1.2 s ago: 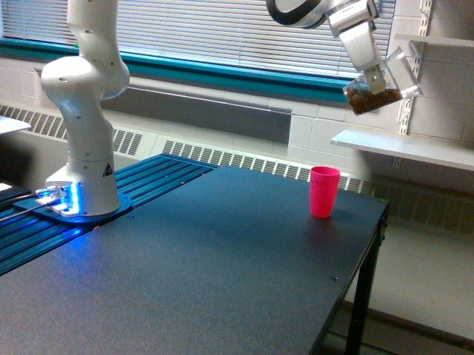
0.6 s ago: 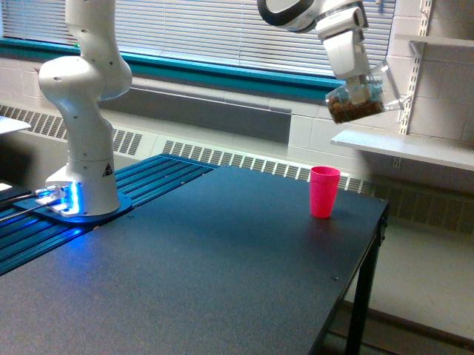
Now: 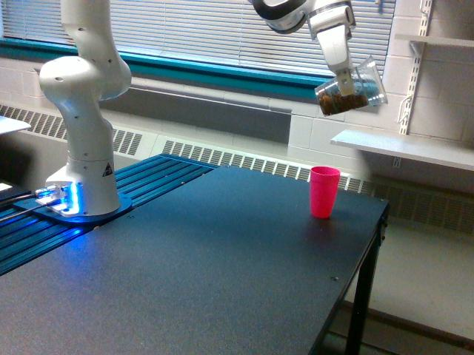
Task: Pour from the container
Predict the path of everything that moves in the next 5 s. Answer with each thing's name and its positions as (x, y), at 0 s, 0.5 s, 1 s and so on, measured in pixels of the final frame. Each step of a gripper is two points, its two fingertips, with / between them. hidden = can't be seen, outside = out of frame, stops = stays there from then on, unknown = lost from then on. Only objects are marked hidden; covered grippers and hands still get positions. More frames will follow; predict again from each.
clear plastic cup: (351, 89) (343, 89) (321, 98) (308, 104) (301, 117) (297, 131) (296, 142) (302, 145) (304, 145) (301, 147) (298, 148)
brown pellets: (341, 104) (332, 104) (311, 110) (298, 115) (293, 126) (288, 139) (287, 150) (294, 152) (298, 152) (295, 154) (292, 156)
gripper: (350, 96)/(350, 96) (341, 95)/(341, 95) (321, 104)/(321, 104) (306, 108)/(306, 108) (300, 118)/(300, 118) (295, 133)/(295, 133) (293, 146)/(293, 146) (300, 147)/(300, 147) (301, 147)/(301, 147) (299, 147)/(299, 147) (294, 150)/(294, 150)

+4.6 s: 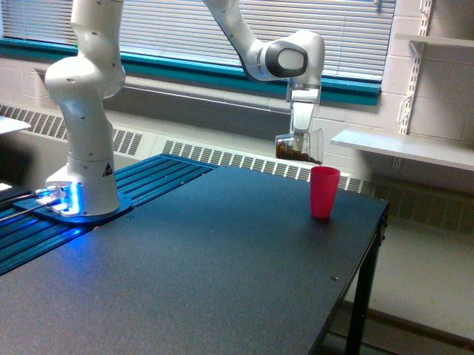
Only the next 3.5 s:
brown pellets: (294, 155) (291, 156) (294, 157) (297, 158) (300, 158) (303, 159) hidden hidden

